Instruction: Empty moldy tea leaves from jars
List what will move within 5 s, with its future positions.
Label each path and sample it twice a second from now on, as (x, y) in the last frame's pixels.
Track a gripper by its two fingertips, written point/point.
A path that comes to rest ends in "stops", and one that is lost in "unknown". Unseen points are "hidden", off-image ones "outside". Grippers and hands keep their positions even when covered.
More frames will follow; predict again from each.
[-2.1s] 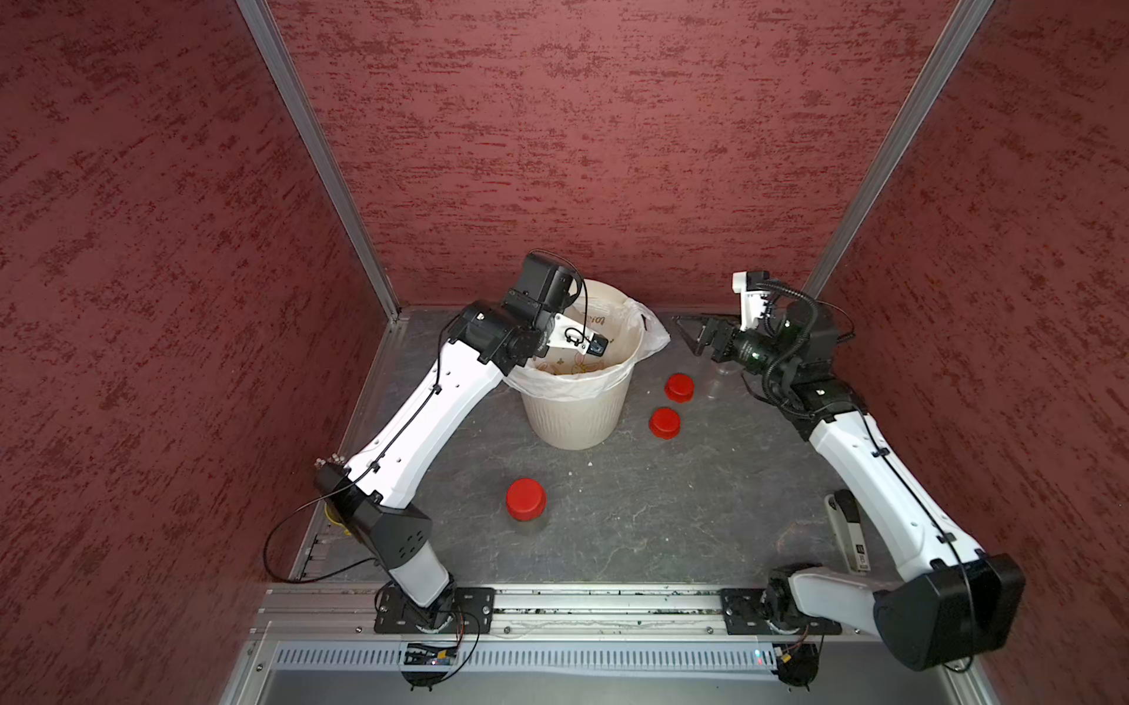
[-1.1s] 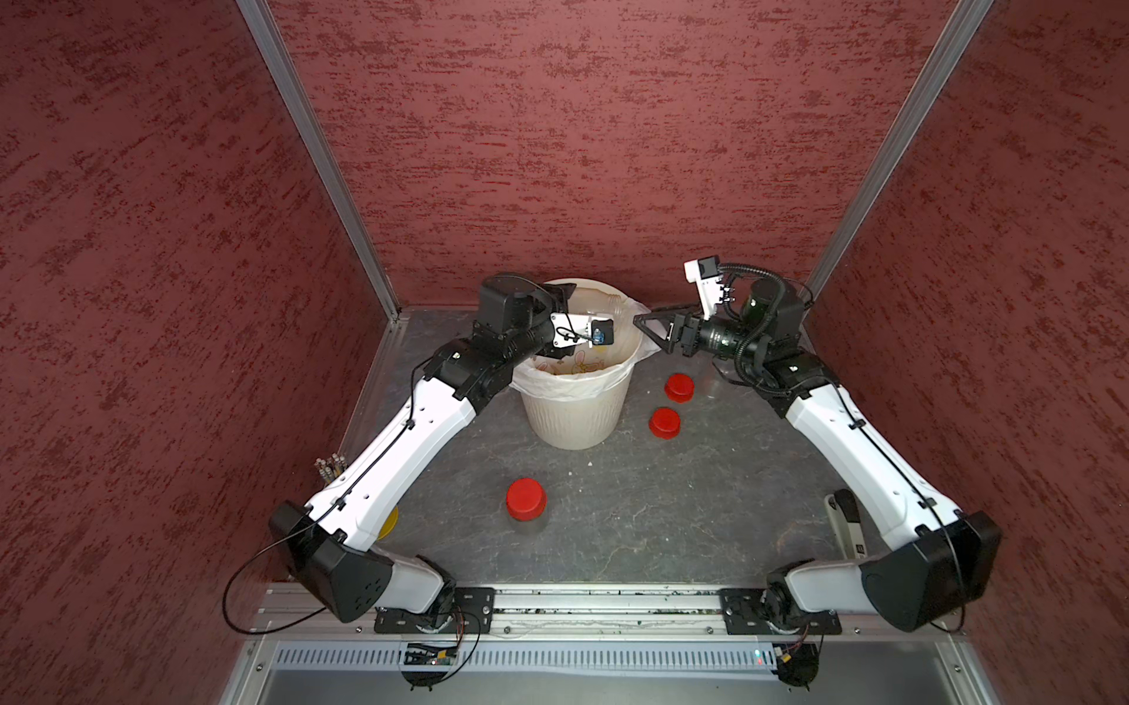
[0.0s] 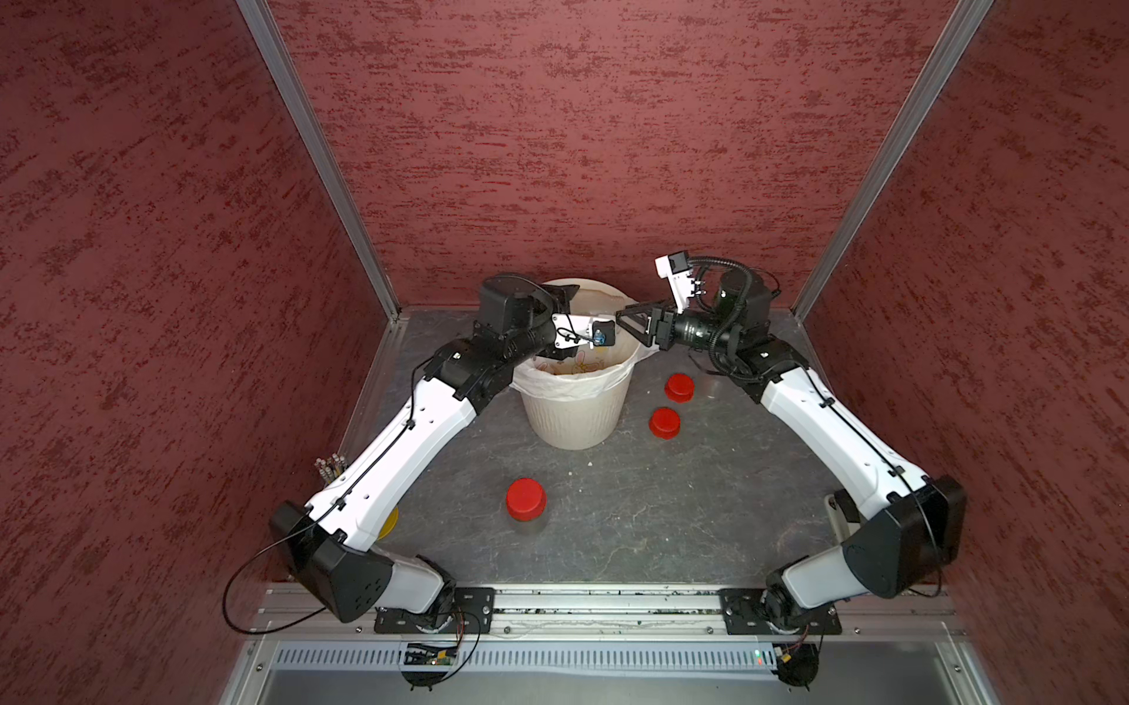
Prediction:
empty clear plastic jar: (598, 321) (598, 321) (598, 321) (598, 321) (596, 321) (620, 305) (644, 289) (673, 323) (699, 372) (712, 393) (716, 405)
robot's left gripper: (578, 288)/(581, 325) (579, 288)/(582, 326) (579, 288)/(583, 326) (578, 288)/(580, 326) (577, 287)/(580, 329) (567, 273)/(575, 325) (539, 271)/(561, 320) (518, 254)/(560, 298) (501, 254)/(549, 291) stops
robot's right gripper: (613, 316)/(623, 310) (604, 313)/(612, 308) (601, 313)/(605, 310) (601, 310)/(603, 310) (601, 311)/(602, 310) (606, 313)/(607, 312) (661, 288)/(662, 288) (699, 318)/(702, 318) (732, 373)/(735, 373) (739, 390)/(742, 390) (734, 412)/(737, 412)

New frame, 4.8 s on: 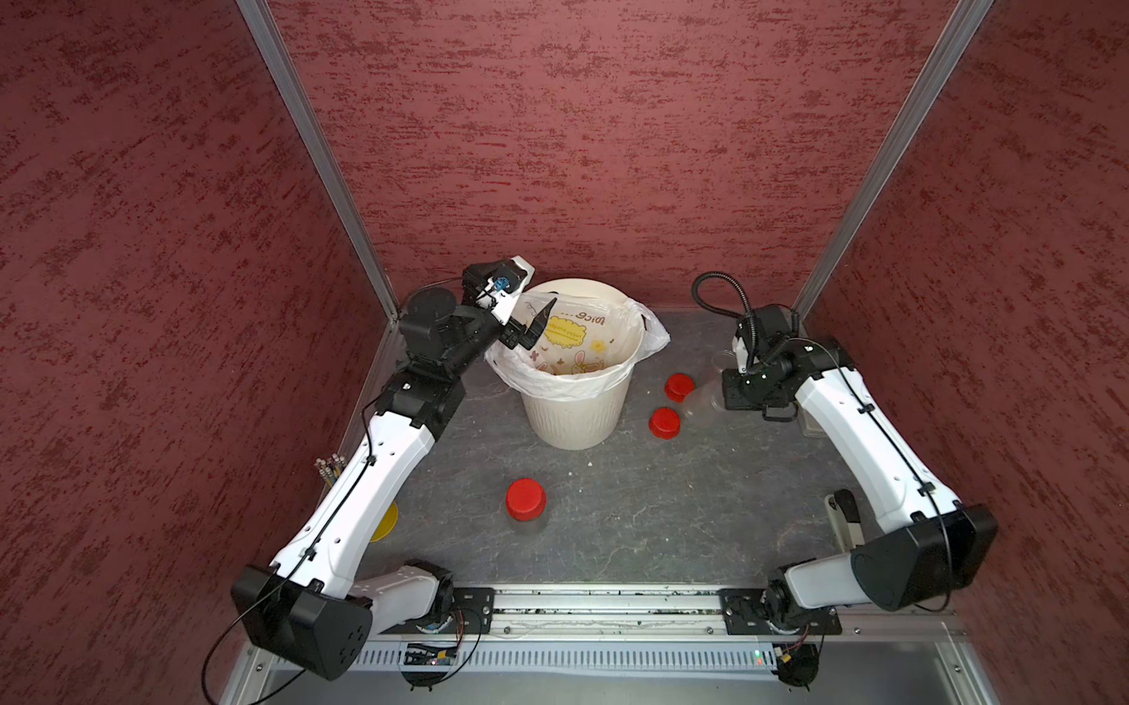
empty clear plastic jar: (718, 398) (713, 416) (711, 425) (711, 425) (711, 425) (711, 425) hidden hidden (711, 425) stops
robot's left gripper: (508, 262)/(553, 299) (509, 262)/(554, 299) (511, 264)/(555, 301) (511, 265)/(555, 303) (511, 266)/(555, 303) (515, 273)/(557, 311) (504, 266)/(548, 304) (484, 265)/(530, 297) (471, 271)/(518, 298) (457, 276)/(506, 301) (447, 278)/(497, 301)
robot's right gripper: (735, 399)/(738, 399) (730, 418)/(733, 418) (729, 423)/(732, 423) (729, 422)/(732, 422) (723, 421)/(737, 421) (707, 390)/(746, 391) (684, 362)/(724, 359) (624, 419)/(653, 393) (554, 497)/(579, 456) (536, 504)/(563, 463) (534, 506)/(560, 465)

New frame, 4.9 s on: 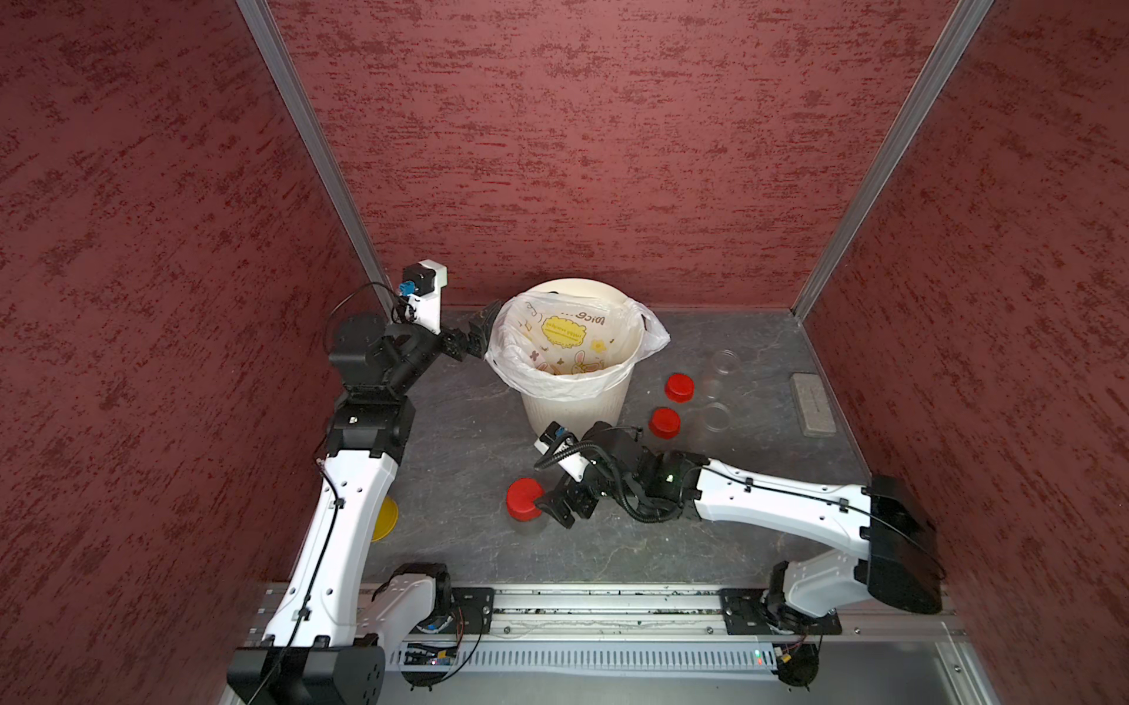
red-lidded jar of tea leaves: (526, 502) (526, 502) (526, 502) (524, 501) (524, 501) (524, 501) (526, 501) (531, 497) (533, 478) (542, 425) (565, 363)
robot's right gripper: (534, 505)/(561, 464) (529, 513)/(551, 469) (519, 513)/(541, 470) (516, 517)/(538, 474) (513, 518)/(534, 476) (506, 514)/(527, 472) (507, 516)/(527, 476) (512, 513)/(527, 481) (515, 496)/(532, 463) (528, 432)/(551, 400) (551, 366)/(576, 339)

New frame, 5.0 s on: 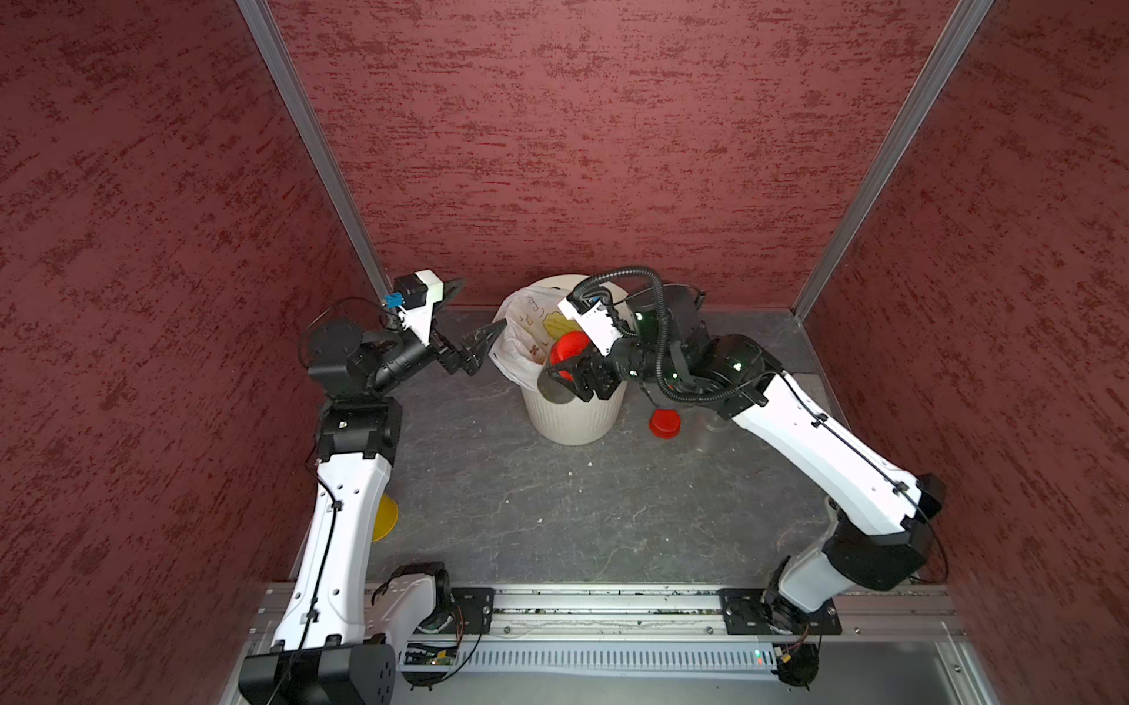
red-lidded jar of tea leaves: (564, 365) (569, 334) (565, 327) (560, 325) (557, 322) (555, 322) (552, 324) stops
robot's left gripper: (464, 281)/(503, 320) (503, 303)/(525, 353) (528, 305)/(546, 353) (539, 304)/(557, 352) (548, 304)/(564, 351) (552, 308)/(564, 347) (550, 315)/(562, 352) (545, 316)/(557, 351) stops
robot's right gripper: (549, 371)/(574, 344) (558, 330)/(584, 307) (549, 328)/(573, 303) (543, 331)/(565, 305) (542, 328)/(564, 302) (539, 324)/(560, 298) (538, 329)/(559, 303) (537, 329)/(566, 296) (543, 324)/(570, 294) (547, 324)/(567, 300) (553, 333)/(567, 301)

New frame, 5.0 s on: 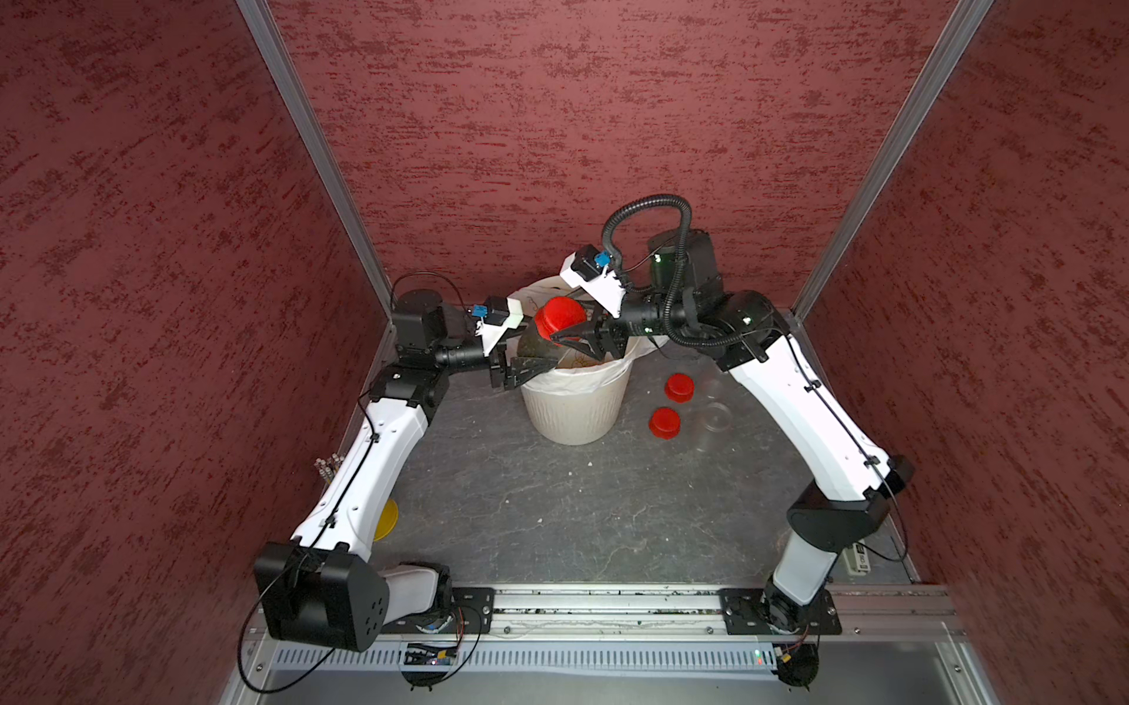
robot's right gripper: (554, 334)/(567, 301) (559, 344)/(564, 298) (555, 335)/(578, 290) (538, 320)/(571, 289) (537, 314)/(572, 288) (534, 314)/(564, 293) (533, 315)/(565, 293) (539, 313)/(567, 294) (543, 318)/(567, 296) (551, 339)/(561, 304) (551, 351)/(562, 299)

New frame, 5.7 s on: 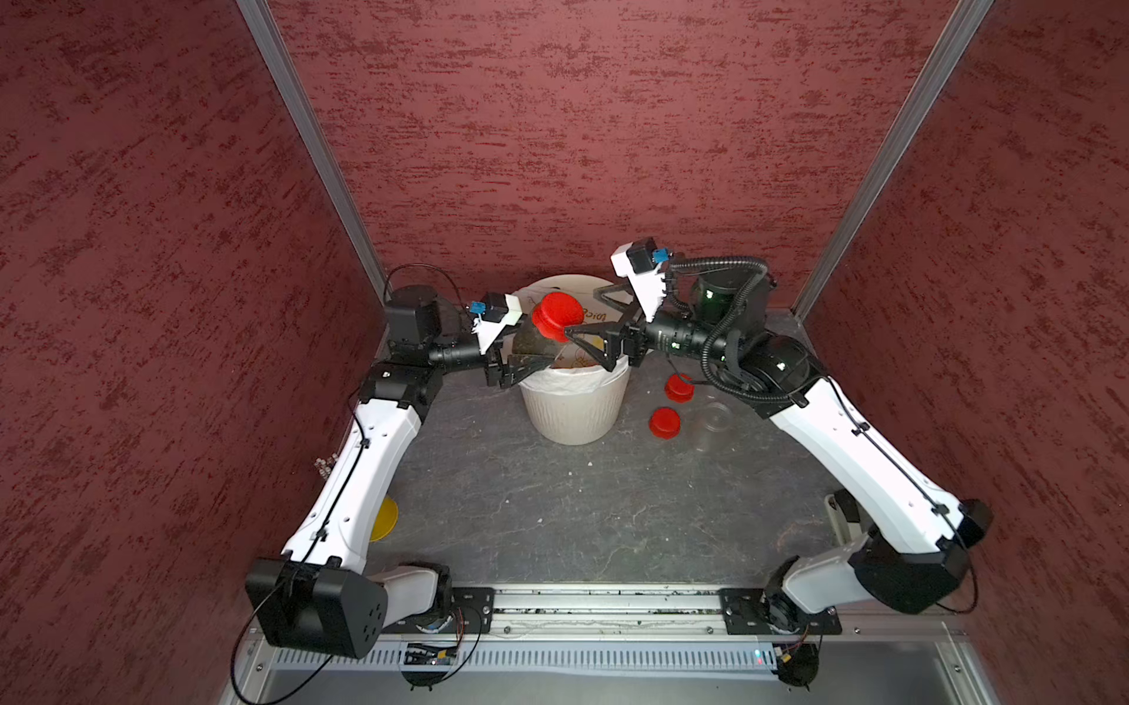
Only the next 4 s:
robot's right gripper: (565, 331)/(593, 296) (545, 333)/(575, 302) (543, 327)/(572, 299) (539, 326)/(565, 301) (540, 326)/(563, 303) (543, 330)/(561, 301) (551, 344)/(557, 305) (554, 354)/(557, 306) (551, 335)/(576, 293)

